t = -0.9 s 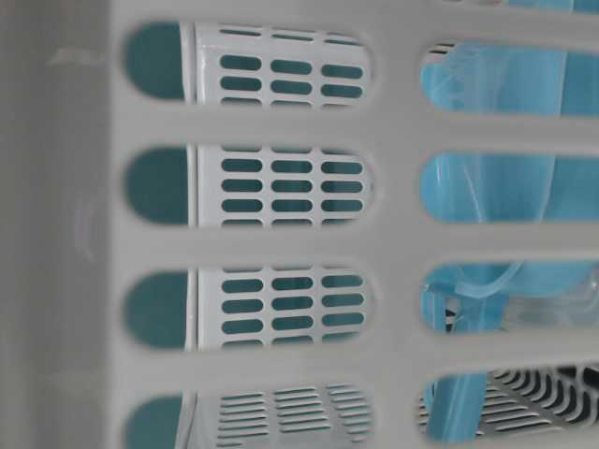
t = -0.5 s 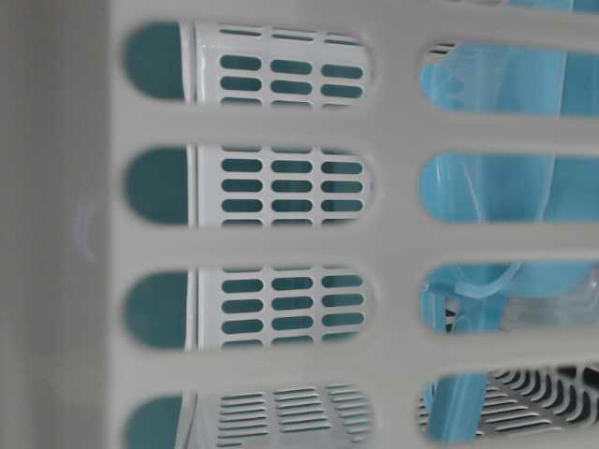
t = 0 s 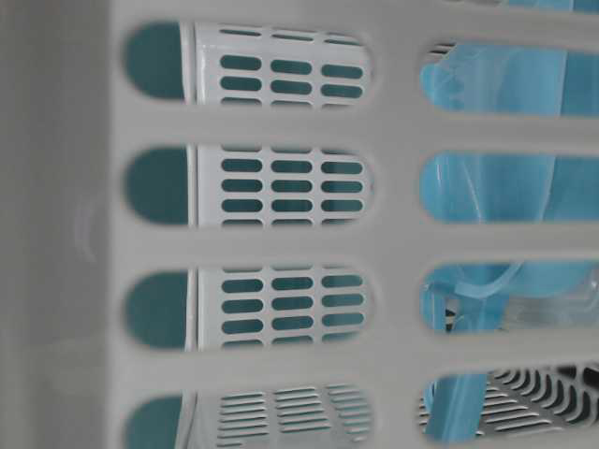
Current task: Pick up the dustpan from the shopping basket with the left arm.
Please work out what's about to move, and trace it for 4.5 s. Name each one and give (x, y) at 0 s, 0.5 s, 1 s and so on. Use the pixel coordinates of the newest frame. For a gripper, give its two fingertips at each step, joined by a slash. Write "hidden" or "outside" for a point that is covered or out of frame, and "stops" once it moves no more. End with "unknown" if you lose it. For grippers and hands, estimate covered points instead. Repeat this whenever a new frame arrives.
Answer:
black robot gripper: outside (171, 398)/(165, 414) (311, 328)/(312, 387) (450, 331)/(457, 377) outside outside outside outside outside outside

